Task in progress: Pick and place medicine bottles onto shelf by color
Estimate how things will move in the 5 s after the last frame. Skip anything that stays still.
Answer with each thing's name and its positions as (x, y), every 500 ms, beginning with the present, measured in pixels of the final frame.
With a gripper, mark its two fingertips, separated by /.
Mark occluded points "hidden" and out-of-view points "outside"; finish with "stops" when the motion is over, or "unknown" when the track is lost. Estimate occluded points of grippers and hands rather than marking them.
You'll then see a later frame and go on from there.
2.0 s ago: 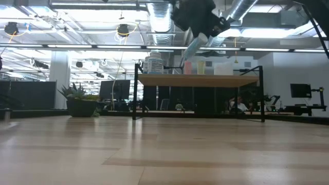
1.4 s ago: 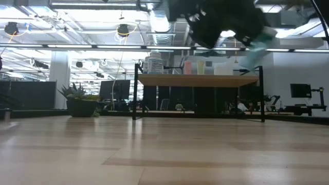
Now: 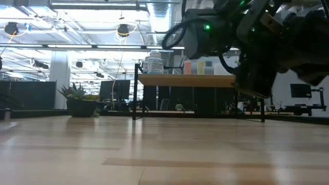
robot's left gripper: (108, 0)/outside (108, 0)/outside (108, 0)/outside (108, 0)/outside (108, 0)/outside (108, 0)/outside (107, 2)/outside (105, 2)/outside outside (127, 23)/(127, 15) (99, 42)/(99, 35)
robot's right gripper: outside outside outside outside outside (292, 47)/(294, 51) outside outside outside stops

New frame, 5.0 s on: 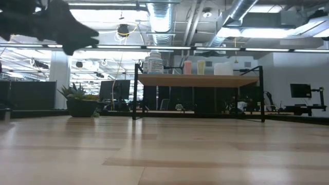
robot's left gripper: (99, 42)/(99, 35) (90, 52)/(88, 44) stops

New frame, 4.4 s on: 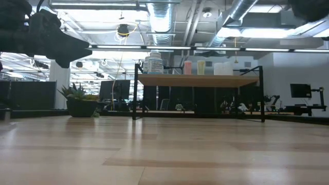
light blue bottle with white cap: hidden hidden hidden hidden (264, 52) (215, 49) (201, 53) (196, 59) (195, 62) (193, 65) (194, 66)
robot's right gripper: outside outside outside outside (259, 43)/(267, 47) (208, 40)/(214, 42) (192, 53)/(197, 54) (194, 57)/(199, 58) (194, 57)/(199, 58) (193, 61)/(198, 62) (192, 61)/(197, 62)

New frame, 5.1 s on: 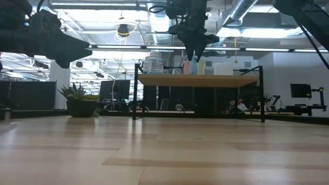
robot's right gripper: (192, 61)/(197, 62) (191, 61)/(198, 62) (186, 55)/(197, 57) (199, 32)/(207, 34) (221, 52)/(224, 53) (226, 70)/(227, 70) (224, 74)/(224, 74) (222, 73)/(223, 73) (204, 56)/(205, 56) (179, 13)/(179, 13) outside

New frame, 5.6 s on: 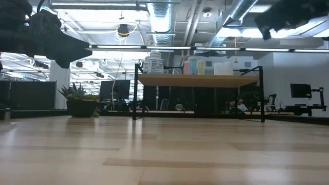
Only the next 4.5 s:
robot's right gripper: (255, 18)/(255, 19) (271, 36)/(270, 36) (264, 48)/(263, 49) stops

